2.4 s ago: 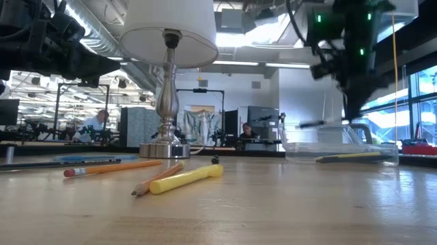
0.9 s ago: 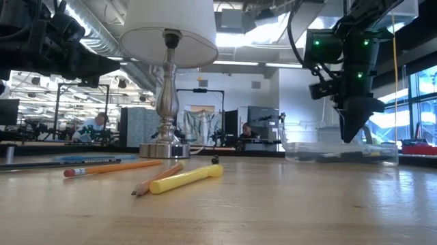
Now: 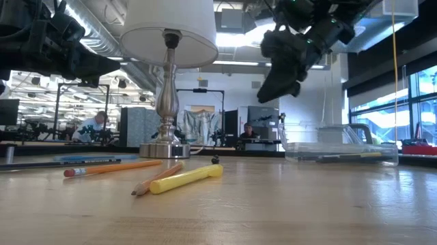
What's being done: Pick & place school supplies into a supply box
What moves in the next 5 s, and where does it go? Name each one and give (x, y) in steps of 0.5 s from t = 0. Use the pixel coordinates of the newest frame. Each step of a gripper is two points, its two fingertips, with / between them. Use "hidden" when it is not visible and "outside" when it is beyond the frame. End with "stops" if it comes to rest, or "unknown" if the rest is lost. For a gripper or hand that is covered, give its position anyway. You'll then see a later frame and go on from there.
blue pen: (96, 158) (96, 158) (96, 158) (96, 158) (96, 158) (96, 158) (96, 158) (166, 119) (207, 59) (217, 43) (218, 39)
robot's left gripper: (120, 67)/(119, 67) (120, 67)/(119, 66) (121, 41)/(118, 38) (124, 94)/(121, 90) (84, 134)/(87, 131) (66, 162)/(68, 162) (68, 161)/(68, 161) (143, 130)/(143, 130) (199, 76)/(199, 75) (201, 72)/(201, 71) (203, 68)/(203, 67)
robot's right gripper: (257, 98)/(259, 102) (252, 117)/(253, 120) (264, 126)/(264, 128) (264, 126)/(264, 127) (264, 126)/(264, 128) (264, 126)/(264, 128) (264, 126)/(264, 128) (240, 101)/(238, 103) (221, 67)/(218, 70) (212, 34)/(209, 38) (211, 38)/(210, 40)

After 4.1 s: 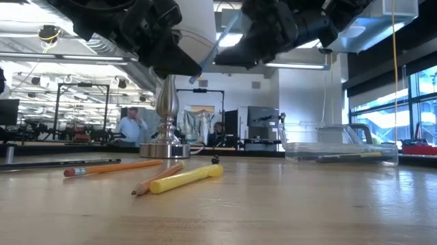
blue pen: (216, 47) (217, 43) (218, 38) (234, 75) (287, 102) (331, 126) (337, 139) (342, 151) (345, 159) stops
robot's left gripper: (201, 73)/(201, 73) (202, 70)/(202, 70) (203, 68)/(202, 67) (185, 97)/(182, 95) (148, 127)/(147, 124) (121, 139)/(121, 135) (109, 144)/(111, 142) (101, 153)/(104, 151) (114, 139)/(108, 135) (94, 112)/(76, 107) (109, 137)/(111, 136)
robot's right gripper: (217, 58)/(215, 62) (212, 36)/(209, 40) (211, 39)/(210, 40) (231, 82)/(230, 82) (295, 107)/(295, 106) (338, 136)/(338, 135) (338, 147)/(337, 145) (331, 146)/(330, 145) (331, 147)/(330, 144) (328, 146)/(328, 144) (325, 146)/(325, 143)

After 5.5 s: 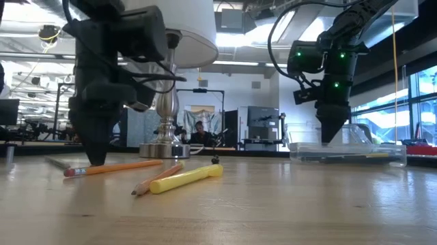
robot's left gripper: (92, 167)/(95, 168) (66, 145)/(59, 145) (66, 148)/(54, 148) (62, 166)/(49, 166) (77, 167)/(77, 167) (87, 167)/(87, 167) (94, 158)/(96, 157) (114, 118)/(116, 117) (85, 122)/(83, 119) (40, 117)/(35, 115) (26, 137)/(23, 137)
robot's right gripper: (324, 146)/(324, 143) (322, 145)/(323, 143) (322, 145)/(322, 143) (320, 145)/(321, 142) (314, 144)/(315, 141) (314, 143)/(315, 141) (314, 143)/(315, 141) (317, 147)/(318, 144) stops

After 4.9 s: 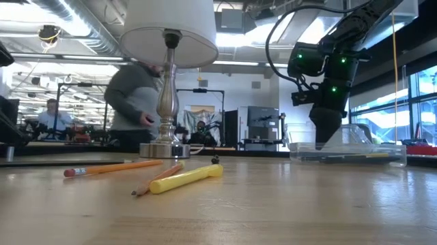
black pencil: (61, 163) (61, 163) (61, 163) (61, 163) (63, 163) (66, 162) (74, 161) (80, 160) (82, 160) (92, 141) (111, 112)
robot's left gripper: (22, 141)/(19, 141) (31, 133)/(29, 132) (34, 136)/(20, 133) (38, 154)/(28, 154) (41, 165)/(35, 167) (59, 164)/(59, 165) (71, 165)/(70, 166) (71, 165)/(70, 166) (75, 160)/(75, 160) (79, 154)/(79, 154) (104, 112)/(103, 112)
robot's right gripper: (318, 149)/(319, 147) (316, 149)/(317, 146) (314, 148)/(316, 146) (308, 146)/(310, 144) (308, 146)/(310, 144) (308, 146)/(310, 144) (308, 146)/(310, 144) (306, 146)/(308, 144) (296, 136)/(298, 134) (254, 99)/(254, 101) (238, 69)/(237, 73)

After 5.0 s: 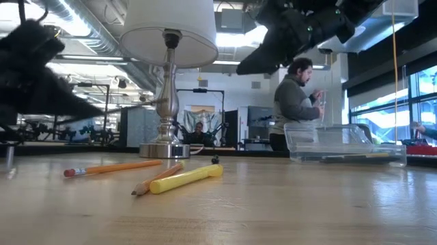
black pencil: (111, 112) (136, 30) (152, 7) (160, 8) (168, 8) (179, 22) (222, 59) (298, 87) (350, 125) (352, 135) (353, 146)
robot's left gripper: (104, 112)/(103, 112) (129, 35)/(129, 35) (148, 10)/(147, 9) (163, 9)/(163, 9) (163, 10)/(163, 9) (166, 34)/(165, 33) (165, 46)/(164, 45) (165, 56)/(165, 56) (168, 69)/(168, 69) stops
robot's right gripper: (238, 69)/(237, 73) (223, 29)/(221, 34) outside outside outside outside (215, 42)/(215, 42) (289, 75)/(289, 75) (337, 118)/(337, 117) (334, 127)/(334, 126) (332, 142)/(332, 140)

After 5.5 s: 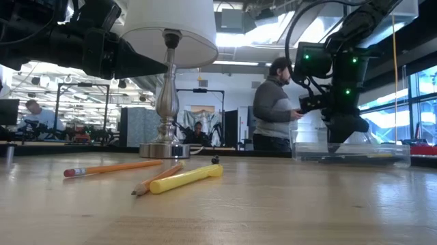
robot's left gripper: (168, 70)/(168, 70) (171, 97)/(170, 98) (157, 75)/(155, 70) (119, 85)/(116, 80) (120, 82)/(116, 78) (135, 86)/(127, 78) (122, 87)/(105, 74) (54, 129)/(10, 122) outside outside outside
robot's right gripper: (331, 153)/(330, 151) (329, 152)/(328, 147) (316, 150)/(317, 144) (305, 146)/(306, 141) (303, 145)/(304, 140) (303, 145)/(304, 140) (302, 145)/(303, 140) (301, 145)/(303, 140) (301, 145)/(303, 140) (301, 145)/(303, 140) (298, 139)/(301, 135)

